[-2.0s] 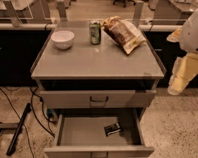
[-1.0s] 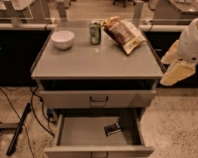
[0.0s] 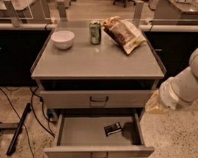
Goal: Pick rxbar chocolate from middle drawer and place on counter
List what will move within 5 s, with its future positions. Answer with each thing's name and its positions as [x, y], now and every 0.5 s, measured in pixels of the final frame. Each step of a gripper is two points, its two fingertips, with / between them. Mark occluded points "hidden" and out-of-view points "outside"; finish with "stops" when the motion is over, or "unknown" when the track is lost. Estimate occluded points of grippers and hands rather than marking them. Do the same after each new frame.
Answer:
robot gripper with yellow fingers: [146, 111]/[146, 107] [144, 113]/[144, 109] [140, 119]/[140, 115] [136, 126]/[135, 122] [132, 130]/[132, 127] [130, 131]/[130, 128] [126, 132]/[126, 129] [119, 132]/[119, 129] [117, 132]/[117, 129] [114, 131]/[114, 128] [113, 134]/[113, 123]

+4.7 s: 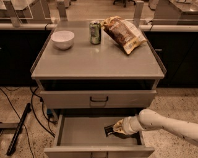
robot gripper with yellow fingers: [114, 130]/[114, 127] [113, 135]/[113, 122] [115, 140]/[114, 116] [117, 143]/[115, 113] [116, 143]/[116, 114] [116, 142]/[118, 115] [116, 141]/[119, 118] [115, 138]/[119, 119] [116, 132]/[117, 123] [116, 132]/[117, 124] [116, 132]/[117, 125]

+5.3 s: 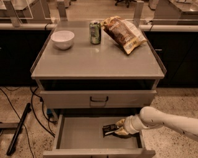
black rxbar chocolate bar: [111, 129] [113, 128] [117, 127] [121, 122] [122, 106] [121, 103] [120, 88] [118, 76] [115, 69] [112, 65] [112, 65]
robot gripper with yellow fingers: [115, 132]/[116, 124] [116, 131]/[118, 123] [121, 131]/[123, 123] [125, 126]/[127, 117] [128, 111]/[130, 101] [126, 108]/[128, 97] [125, 92]/[128, 82] [123, 79]/[126, 70] [120, 73]/[123, 64] [118, 68]/[121, 60] [117, 69]/[122, 62]

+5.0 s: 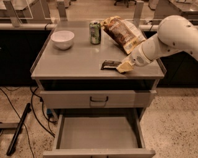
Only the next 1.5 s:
robot gripper with yellow fingers: [117, 69]/[122, 62] [117, 69]/[122, 62] [116, 73]/[123, 60] [115, 77]/[124, 57]

